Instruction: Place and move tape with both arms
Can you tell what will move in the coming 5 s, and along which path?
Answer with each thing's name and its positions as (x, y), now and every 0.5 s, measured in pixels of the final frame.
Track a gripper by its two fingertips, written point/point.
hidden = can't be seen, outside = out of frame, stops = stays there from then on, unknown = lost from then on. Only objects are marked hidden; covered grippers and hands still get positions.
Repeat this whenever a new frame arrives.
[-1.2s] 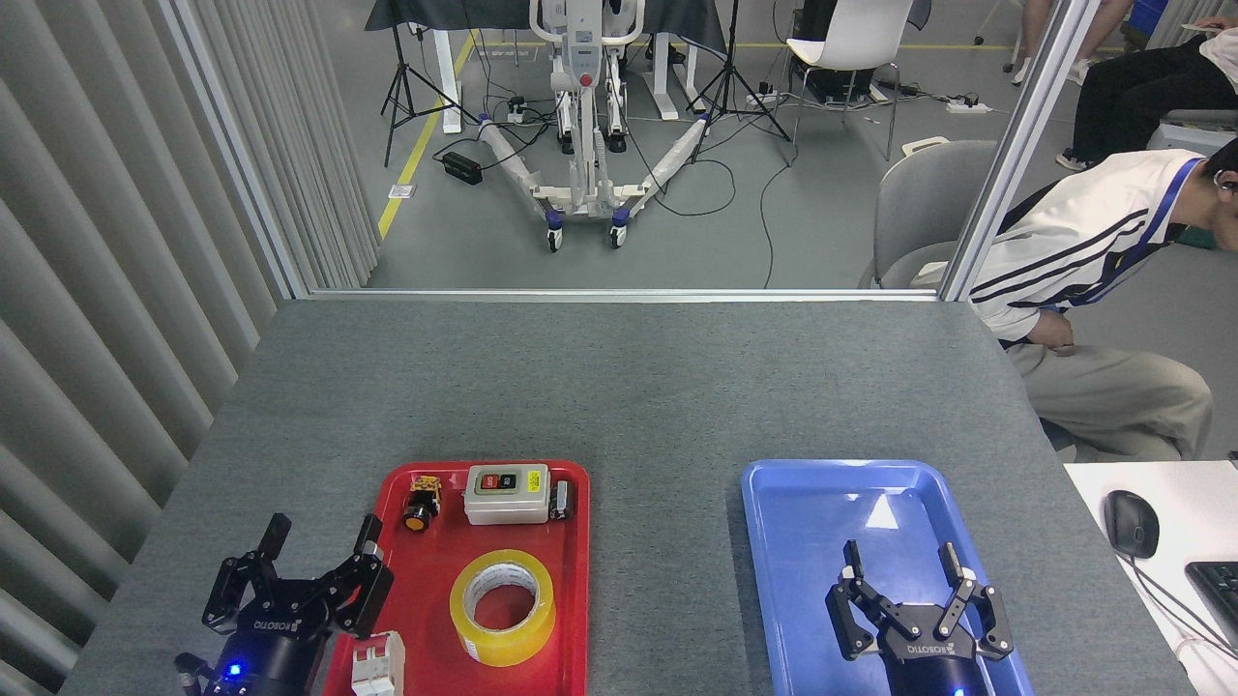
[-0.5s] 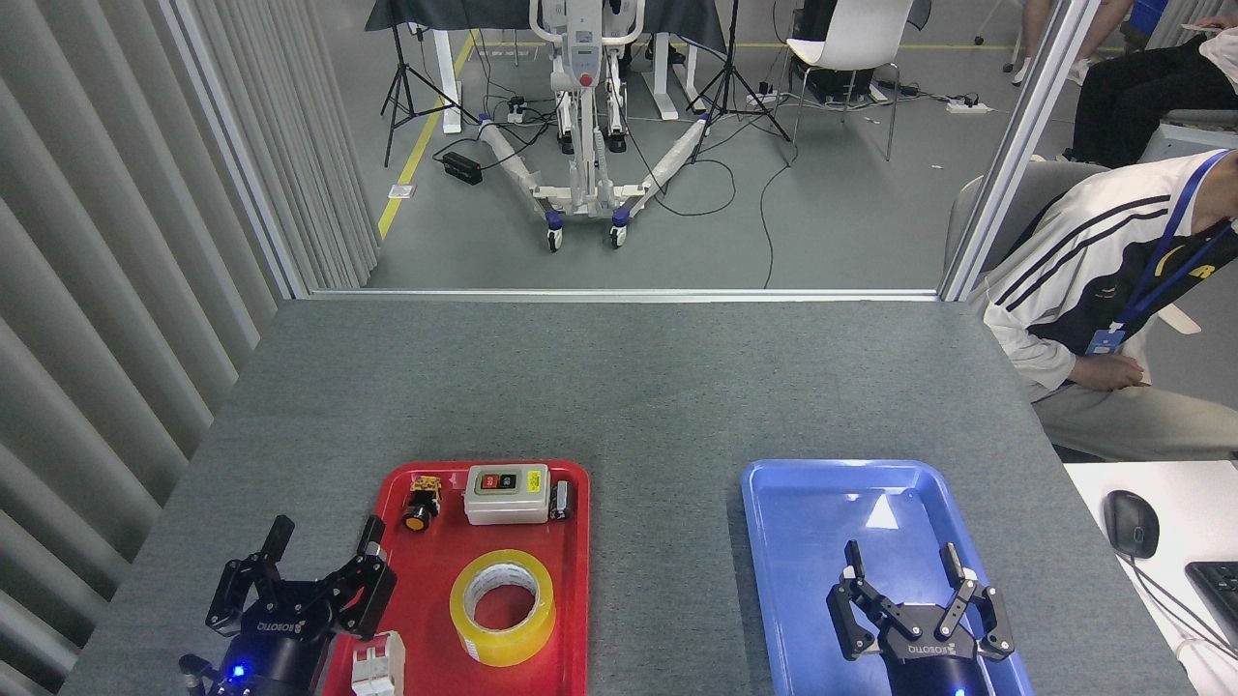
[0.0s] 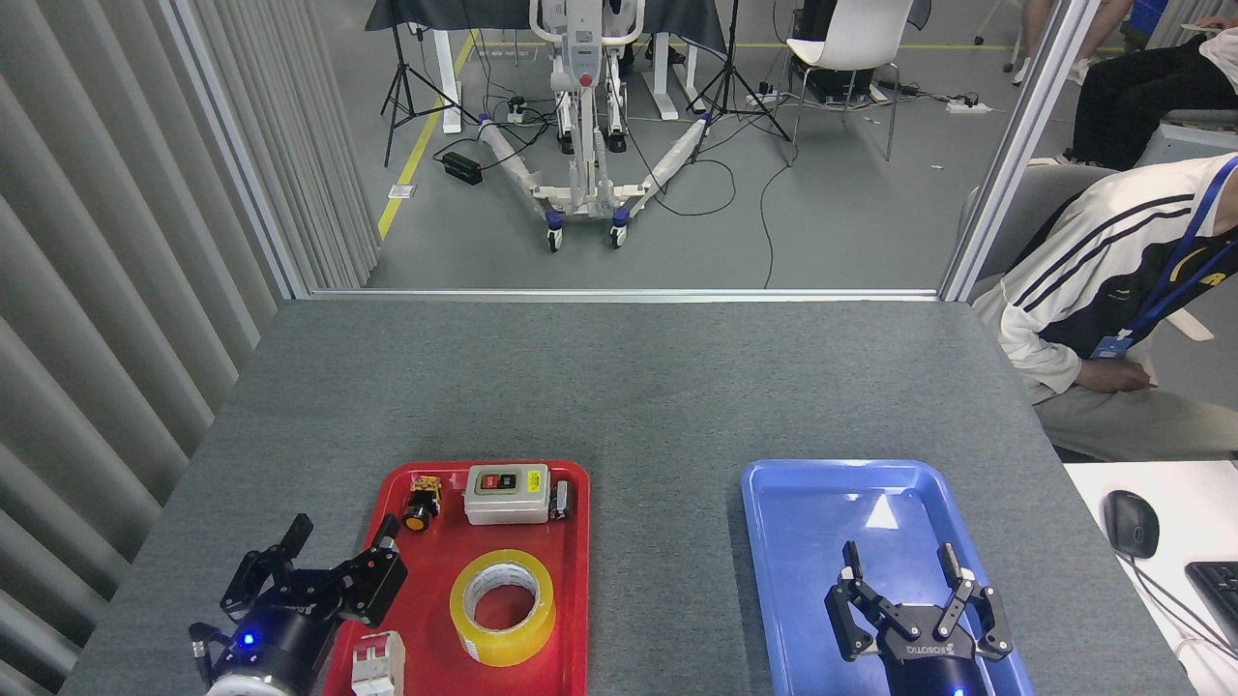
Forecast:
yellow tape roll: (503, 607) (503, 607) (503, 607) (503, 607) (503, 607) (531, 603) (650, 556) (700, 531) (726, 553) (752, 583) (769, 595)
robot's left gripper: (314, 519)/(393, 518) (391, 493)/(464, 520) (400, 539)/(466, 573) (417, 553)/(481, 586) (441, 571)/(484, 588) (488, 595)/(488, 595) (645, 519)/(645, 519) (687, 492)/(687, 492) (720, 529)/(720, 529) (734, 540)/(734, 540) (754, 556)/(754, 556)
robot's right gripper: (941, 542)/(852, 542) (942, 542)/(853, 542) (941, 542)/(853, 542) (941, 544)/(853, 543) (940, 545)/(851, 545) (941, 545)/(853, 544) (938, 542)/(850, 543) (920, 538)/(844, 574) (889, 548)/(832, 602) (875, 576)/(820, 640) (797, 596)/(765, 645)

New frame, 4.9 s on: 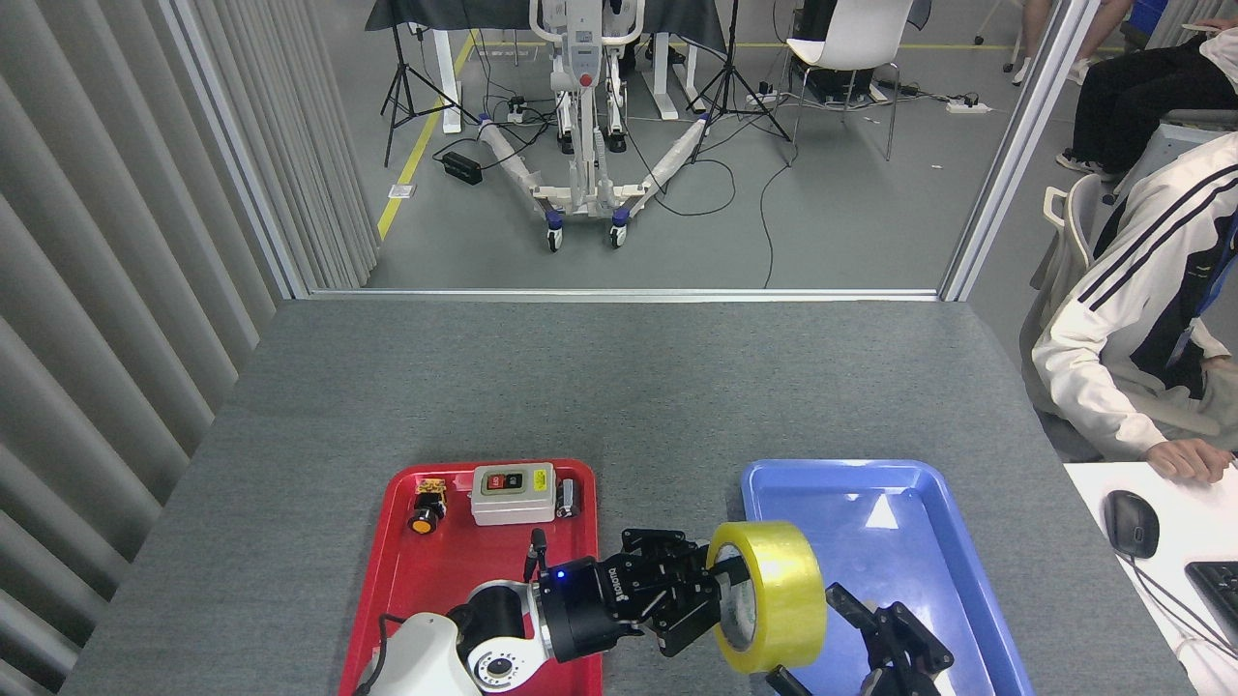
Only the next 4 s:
yellow tape roll: (768, 595) (778, 592) (873, 567) (916, 570) (932, 563) (918, 564) (914, 576) (917, 584) (917, 586)
robot's left gripper: (751, 554)/(751, 554) (759, 551)/(763, 556) (703, 503)/(740, 557) (445, 464)/(492, 481) (332, 510)/(420, 517) (324, 519)/(407, 515) (326, 506)/(409, 501) stops
robot's right gripper: (813, 590)/(771, 654) (774, 618)/(772, 621) (834, 590)/(834, 590) (880, 588)/(880, 588) (904, 584)/(904, 584) (912, 568)/(865, 617) (923, 564)/(865, 617) (963, 543)/(881, 555) (986, 518)/(899, 513)

